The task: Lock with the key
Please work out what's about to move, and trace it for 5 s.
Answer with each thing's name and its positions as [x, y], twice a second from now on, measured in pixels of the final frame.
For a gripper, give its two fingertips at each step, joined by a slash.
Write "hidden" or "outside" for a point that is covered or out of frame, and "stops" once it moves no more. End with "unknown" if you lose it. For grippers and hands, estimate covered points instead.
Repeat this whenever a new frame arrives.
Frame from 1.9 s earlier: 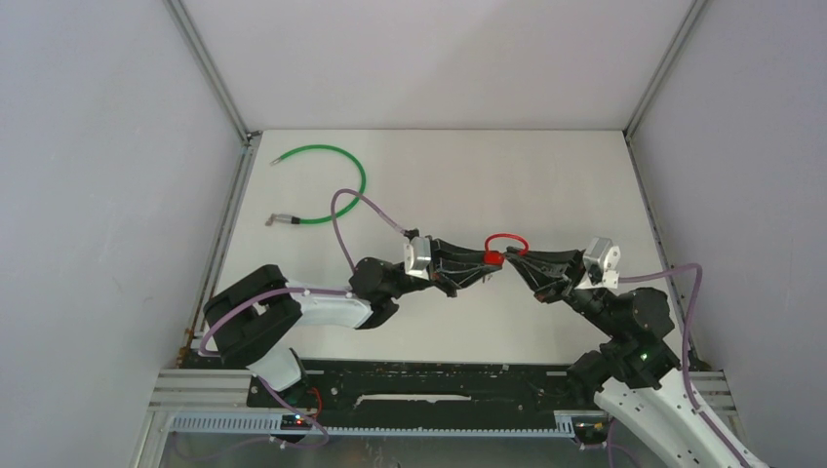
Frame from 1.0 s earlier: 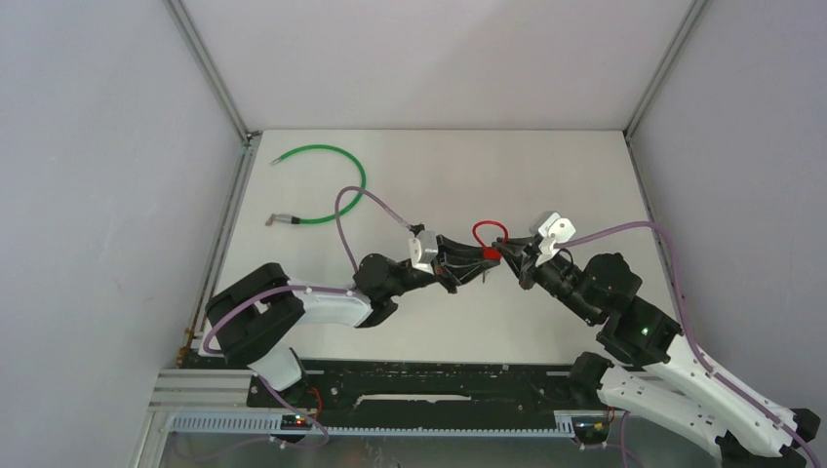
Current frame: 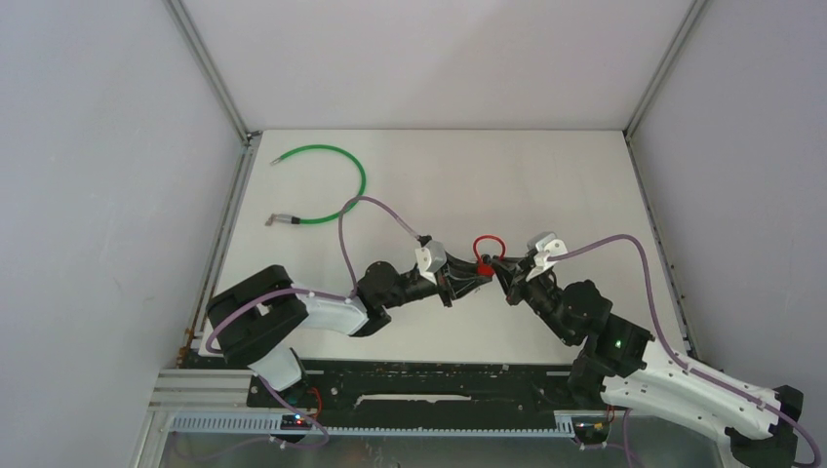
red cable padlock: [488, 256] [490, 259] [480, 229] [487, 235] [492, 243] stops
small silver keys: [479, 284] [479, 286] [476, 259] [481, 264] [484, 271] stops
robot's left gripper: [490, 270]/[491, 273] [490, 271]/[491, 275] [482, 246]/[484, 250] [490, 250]/[491, 253] [493, 258]/[494, 262] stops
robot's right gripper: [488, 261]/[488, 261] [489, 263]/[490, 262] [490, 281]/[501, 269] [492, 285]/[503, 275] [494, 272]/[504, 261] [486, 279]/[492, 267] [489, 275]/[494, 266] [487, 272]/[492, 264] stops

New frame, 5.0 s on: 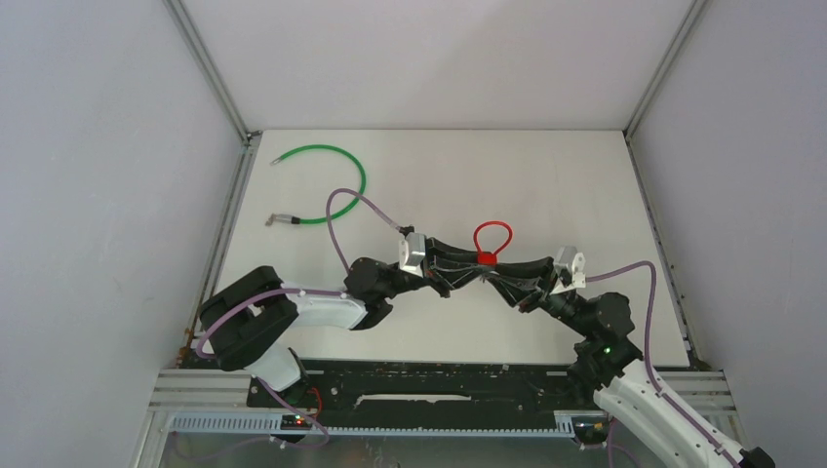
red cable padlock: [491, 244] [490, 240] [488, 238] [487, 233] [487, 233] [487, 232] [486, 231] stops
small silver keys: [485, 271] [483, 268] [482, 265] [482, 260] [482, 260] [482, 259] [481, 258] stops
robot's left gripper: [493, 259]/[494, 263] [492, 257]/[492, 261] [490, 254]/[491, 258] [490, 249]/[491, 253] [490, 249]/[491, 253] [490, 249]/[491, 253] stops
robot's right gripper: [483, 271]/[487, 264] [482, 267]/[484, 263] [479, 264]/[481, 261] [478, 260]/[480, 256] [478, 259]/[482, 252] [477, 257]/[479, 253] [479, 254]/[479, 254] [479, 254]/[481, 250] [478, 251]/[478, 251] stops

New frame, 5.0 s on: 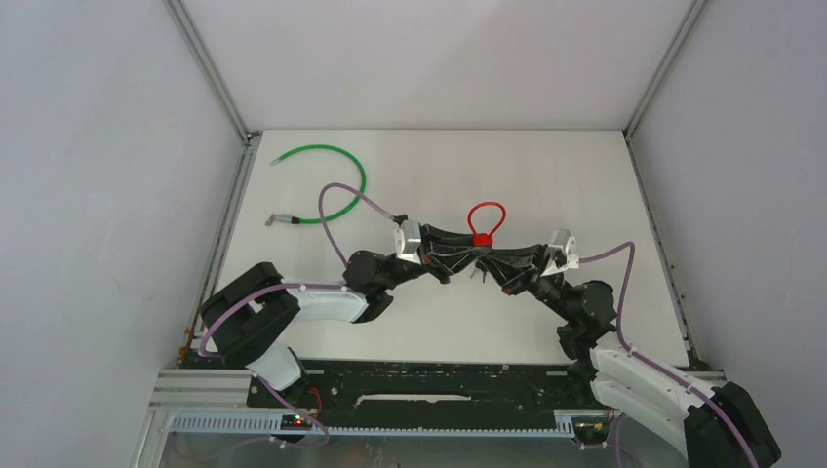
red cable padlock: [486, 225] [490, 230] [493, 235] [492, 234] [486, 241] [472, 259] [471, 239] [469, 228] [465, 224] [467, 238] [460, 240]
small silver keys: [481, 252] [483, 257] [484, 262] [482, 260] [477, 263] [462, 275] [460, 261] [459, 254] [457, 251] [455, 261] [453, 262]
robot's left gripper: [490, 243]/[491, 247] [493, 252]/[494, 256] [492, 252]/[493, 256] [491, 251]/[492, 255] [486, 254]/[486, 258] [471, 277]/[470, 281] [471, 251]/[471, 256] [471, 250]/[471, 254] [466, 241]/[466, 245] [466, 256]/[466, 260] [465, 254]/[465, 259]
robot's right gripper: [476, 248]/[476, 248] [479, 258]/[479, 258] [476, 258]/[476, 258] [473, 257]/[473, 257] [468, 255]/[468, 255] [452, 272]/[452, 272] [453, 253]/[453, 253] [451, 254]/[451, 254] [451, 245]/[451, 245] [448, 258]/[448, 258] [448, 254]/[448, 254]

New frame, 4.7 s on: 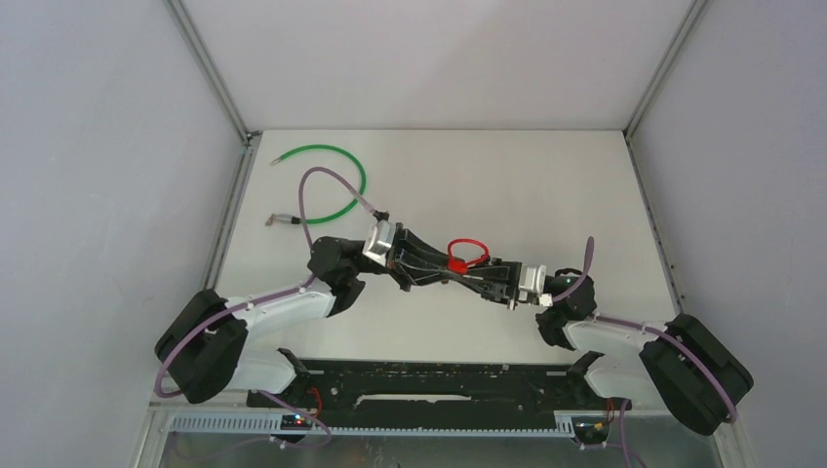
red cable padlock: [467, 257] [454, 225] [451, 224] [448, 222] [428, 238] [417, 249] [431, 253] [441, 261] [448, 259] stops
small silver keys: [454, 275] [452, 250] [449, 248] [446, 247] [438, 258] [432, 272] [440, 275] [446, 285] [449, 286] stops
robot's left gripper: [464, 269]/[463, 274] [462, 240]/[462, 244] [459, 245]/[460, 249] [455, 238]/[455, 243] [450, 239]/[451, 243] [437, 252]/[437, 258] [445, 263]/[445, 268] [453, 272]/[453, 277] [459, 271]/[458, 276] stops
robot's right gripper: [445, 269]/[445, 269] [452, 244]/[452, 244] [443, 252]/[443, 252] [440, 242]/[440, 242] [448, 246]/[453, 238] [457, 270]/[470, 250] [461, 279]/[471, 254] [462, 281]/[468, 256] [451, 282]/[454, 262] [451, 283]/[454, 266] [447, 278]/[448, 271]

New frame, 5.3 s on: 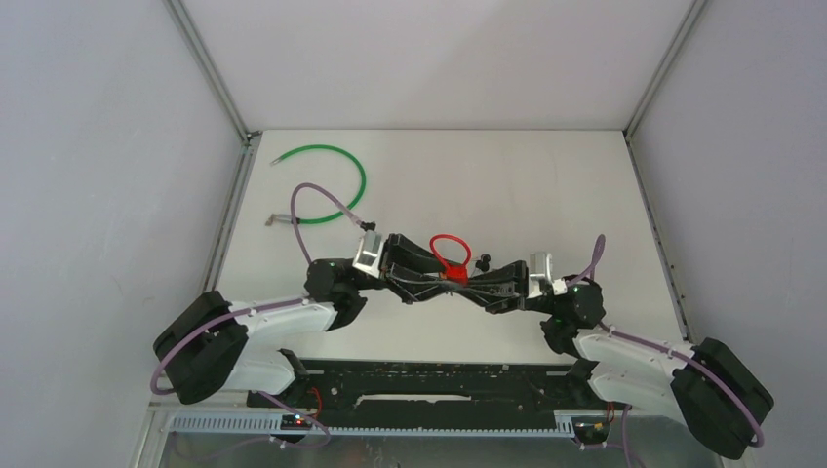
red cable padlock: [451, 259] [445, 260] [439, 262] [437, 260] [436, 259] [434, 256] [426, 253] [420, 253] [419, 253] [414, 277] [411, 254]
small silver keys: [454, 288] [456, 290] [459, 291] [461, 291] [461, 290] [462, 288] [457, 287] [451, 288] [447, 291] [443, 316] [452, 280]
robot's left gripper: [465, 268]/[462, 284] [465, 264]/[460, 291] [465, 270]/[462, 287] [467, 270]/[464, 284] [470, 269]/[466, 283] [469, 271]/[467, 279] [458, 262]/[457, 270] [453, 268]/[452, 275] [451, 264]/[450, 271] [445, 294]/[442, 302] [445, 264]/[444, 271]
robot's right gripper: [448, 281]/[448, 281] [454, 274]/[454, 274] [451, 285]/[451, 285] [452, 285]/[452, 285] [453, 283]/[453, 283] [454, 284]/[454, 284] [452, 277]/[452, 277] [442, 287]/[442, 287] [443, 280]/[443, 280] [436, 315]/[436, 315] [447, 271]/[447, 271]

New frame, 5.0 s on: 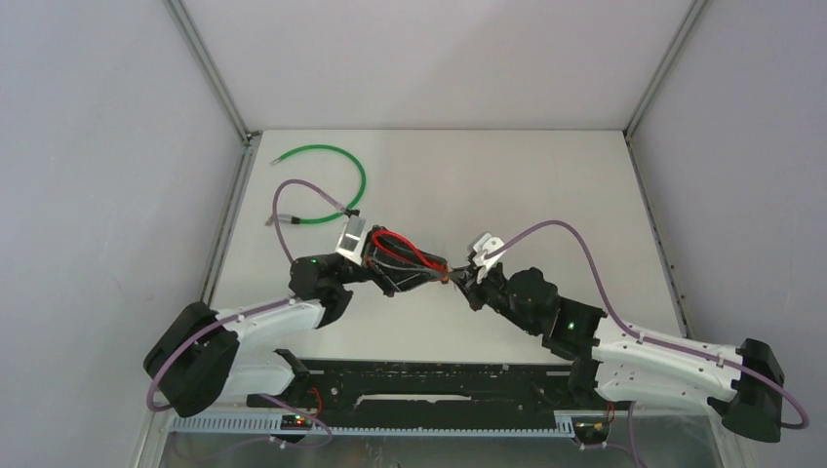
red cable padlock: [411, 252] [381, 230] [376, 226] [384, 244] [386, 249] stops
green cable lock: [318, 185] [318, 185] [318, 185] [318, 185] [318, 185] [318, 185] [318, 185] [319, 185] [327, 192] [340, 205] [364, 201]
small silver keys: [452, 277] hidden [501, 286] stops
robot's left gripper: [445, 263]/[444, 271] [414, 232]/[414, 237] [391, 235]/[396, 236] [392, 261]/[398, 261] [367, 252]/[396, 250] [324, 204]/[359, 199] [325, 199]/[358, 200] [341, 207]/[369, 210] [358, 211]/[374, 215] [386, 216]/[386, 216] [403, 204]/[403, 204]
robot's right gripper: [450, 271]/[450, 271] [474, 267]/[486, 262] [484, 247]/[507, 246] [486, 234]/[505, 237] [486, 228]/[507, 233] [470, 236]/[493, 237] [461, 239]/[484, 238] [461, 239]/[483, 239] [462, 239]/[483, 239] [463, 238]/[484, 239] [458, 237]/[477, 236]

